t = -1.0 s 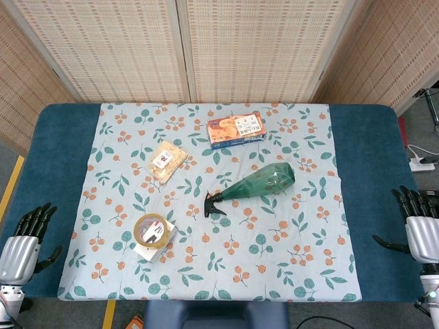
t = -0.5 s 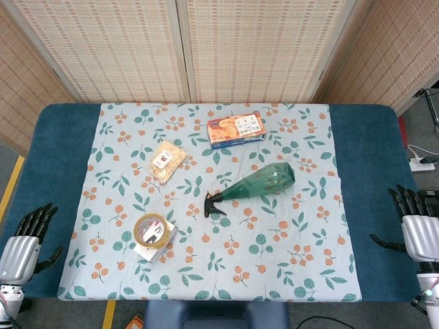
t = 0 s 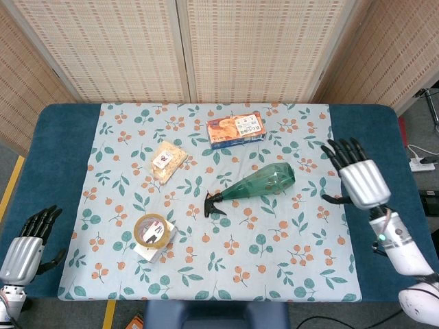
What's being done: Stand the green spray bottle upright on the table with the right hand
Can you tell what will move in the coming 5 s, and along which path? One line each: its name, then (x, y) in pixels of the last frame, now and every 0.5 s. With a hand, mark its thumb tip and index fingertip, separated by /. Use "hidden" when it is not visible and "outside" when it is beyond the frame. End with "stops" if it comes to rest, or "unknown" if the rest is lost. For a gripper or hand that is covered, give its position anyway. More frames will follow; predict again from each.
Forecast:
right robot hand: (322, 196)/(322, 146) (270, 186)/(254, 144) (251, 199)/(235, 163) (247, 203)/(232, 170) (243, 204)/(229, 173) (236, 205)/(222, 176) (230, 204)/(217, 177) (228, 202)/(219, 180) (227, 201)/(218, 180) (227, 198)/(219, 177) (224, 190)/(219, 168)

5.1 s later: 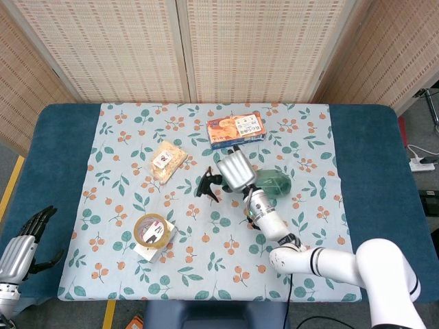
green spray bottle: (250, 182) (241, 173) (241, 171) (244, 174) (244, 177) stops
right robot hand: (223, 188)/(219, 167) (219, 174)/(224, 147) (224, 168)/(237, 140) (232, 168)/(251, 143) (231, 171)/(250, 145) (233, 173)/(252, 147) (234, 178)/(255, 143) (236, 183)/(255, 138) (254, 195)/(260, 148) (320, 219)/(330, 171) (366, 232)/(389, 188)

